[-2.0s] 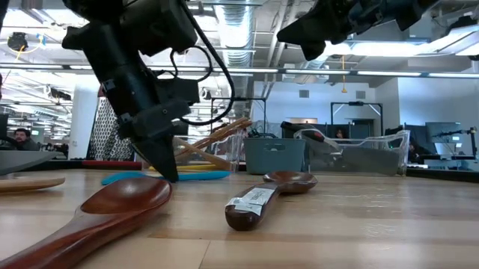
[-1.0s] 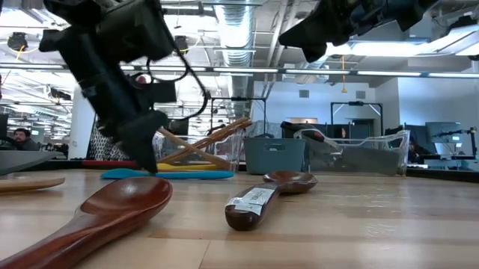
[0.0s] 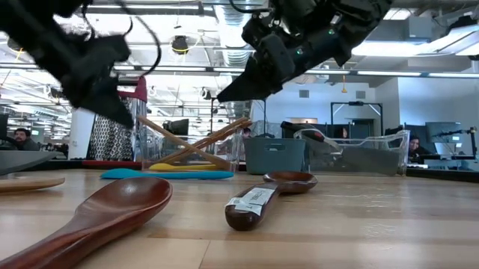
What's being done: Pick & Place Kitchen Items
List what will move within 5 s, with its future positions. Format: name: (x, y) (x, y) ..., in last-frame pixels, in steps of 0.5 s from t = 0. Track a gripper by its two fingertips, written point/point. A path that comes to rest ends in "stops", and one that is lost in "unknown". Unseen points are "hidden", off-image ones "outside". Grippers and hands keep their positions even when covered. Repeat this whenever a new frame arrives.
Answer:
blue silicone spatula: (166, 175) (166, 175) (185, 175) (204, 175) (219, 176) stops
robot's left gripper: (134, 124)/(134, 124) (107, 158)/(107, 158) (109, 176)/(109, 176) (143, 178)/(143, 178) (158, 172)/(158, 172) (162, 162)/(162, 162) (160, 170)/(160, 170) (162, 176)/(162, 176) stops
robot's right gripper: (219, 98)/(219, 98) (223, 102)/(223, 102) (223, 103)/(223, 103) (223, 103)/(223, 103) (224, 104)/(224, 104) (242, 108)/(242, 108) (255, 116)/(255, 116) (270, 131)/(270, 131) (269, 142)/(266, 143) (268, 172)/(265, 171) (265, 181)/(263, 179)

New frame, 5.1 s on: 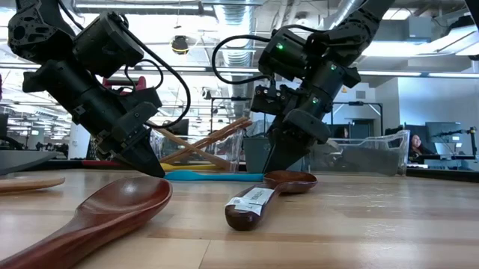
blue silicone spatula: (222, 176) (222, 176) (221, 150) (220, 107) (217, 77) (208, 104) (203, 120) (201, 127) (196, 156) (202, 158) (202, 158)
robot's left gripper: (161, 177)/(161, 177) (161, 177)/(161, 177) (176, 131)/(176, 131) (171, 57)/(171, 57) (170, 54)/(170, 54) (169, 50)/(169, 50) (169, 51)/(169, 50) (169, 51)/(169, 51) (169, 51)/(169, 51) (169, 51)/(169, 51) (165, 46)/(165, 46)
robot's right gripper: (264, 180)/(263, 179) (264, 180)/(264, 179) (266, 172)/(266, 171) (259, 106)/(260, 106) (233, 79)/(234, 79) (220, 114)/(222, 113) (225, 125)/(226, 125) (223, 126)/(224, 125) (221, 126)/(227, 125) (221, 104)/(224, 103) (235, 101)/(235, 101)

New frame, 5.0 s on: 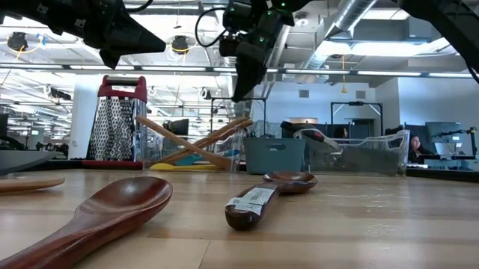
robot's left gripper: (165, 46)/(165, 46) (160, 43)/(160, 43) (160, 47)/(160, 47) (160, 47)/(160, 47) (160, 47)/(160, 47) (162, 50)/(162, 50) (154, 64)/(154, 64) (174, 71)/(173, 71) (137, 115)/(137, 115) (139, 99)/(139, 99) (133, 181)/(133, 181)
robot's right gripper: (235, 101)/(235, 101) (237, 98)/(237, 98) (225, 34)/(225, 34) outside (319, 32)/(319, 32) (320, 108)/(320, 108) (301, 114)/(301, 114) (297, 102)/(297, 102) stops

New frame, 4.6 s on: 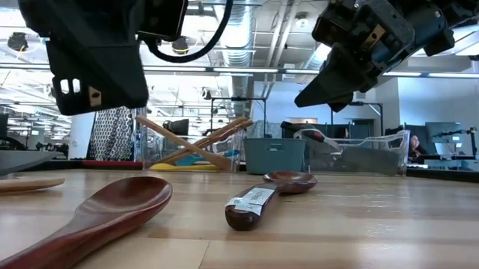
dark wooden spoon: (90, 224) (92, 224) (116, 192) (179, 169) (160, 183) (161, 183) (163, 183) (166, 184) (168, 184) (168, 185) (191, 168)
robot's left gripper: (139, 100)/(139, 100) (138, 187)/(138, 187) (179, 199)/(179, 199) (203, 182)/(203, 182) (190, 151)/(190, 151) (165, 153)/(165, 153) (157, 138)/(157, 138) (155, 142)/(155, 142) (160, 177)/(160, 177) (160, 176)/(160, 176) (150, 177)/(150, 177)
robot's right gripper: (297, 102)/(297, 102) (298, 102)/(298, 102) (298, 102)/(298, 102) (301, 106)/(301, 106) (299, 100)/(299, 100) (291, 100)/(291, 100) (228, 144)/(228, 144) (208, 139)/(208, 139) (208, 139)/(208, 139) (192, 171)/(192, 171) (213, 177)/(213, 177)

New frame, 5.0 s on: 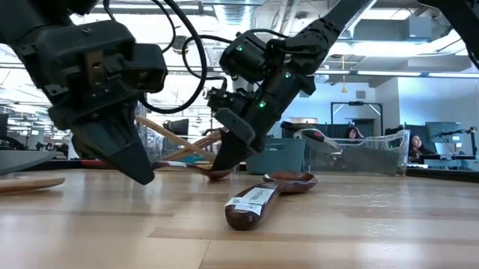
dark wooden spoon: (191, 168) (188, 168) (185, 168) (182, 167) stops
robot's left gripper: (150, 177)/(150, 177) (143, 169)/(143, 169) (113, 127)/(113, 127) (145, 124)/(145, 124) (129, 146)/(129, 146) (148, 112)/(148, 112) (162, 121)/(162, 121) (149, 128)/(149, 128) (156, 126)/(156, 126) (154, 128)/(158, 128) (153, 150)/(165, 152)
robot's right gripper: (213, 177)/(213, 177) (223, 179)/(223, 179) (237, 186)/(237, 186) (222, 180)/(222, 180) (222, 179)/(222, 179) stops

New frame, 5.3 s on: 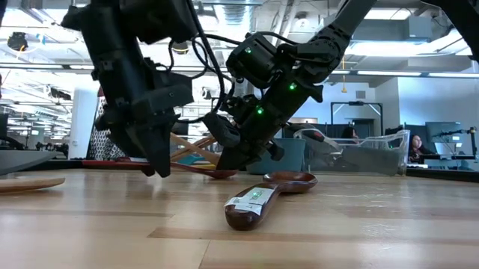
dark wooden spoon: (180, 167) (177, 167) (179, 167) (182, 163) (188, 137) (191, 80) (194, 89) (191, 126) (190, 133) (189, 138) (188, 144)
robot's left gripper: (153, 172)/(165, 173) (156, 178)/(159, 179) (157, 177)/(157, 177) (158, 176)/(158, 176) (167, 151)/(167, 151) (177, 86)/(178, 86) (179, 92)/(179, 92) (174, 131)/(174, 131) (176, 134)/(176, 134) (177, 146)/(177, 147) (177, 145)/(179, 147)
robot's right gripper: (220, 177)/(220, 177) (220, 177)/(220, 177) (220, 177)/(220, 177) (227, 122)/(227, 122) (296, 91)/(296, 91) (312, 115)/(312, 115) stops

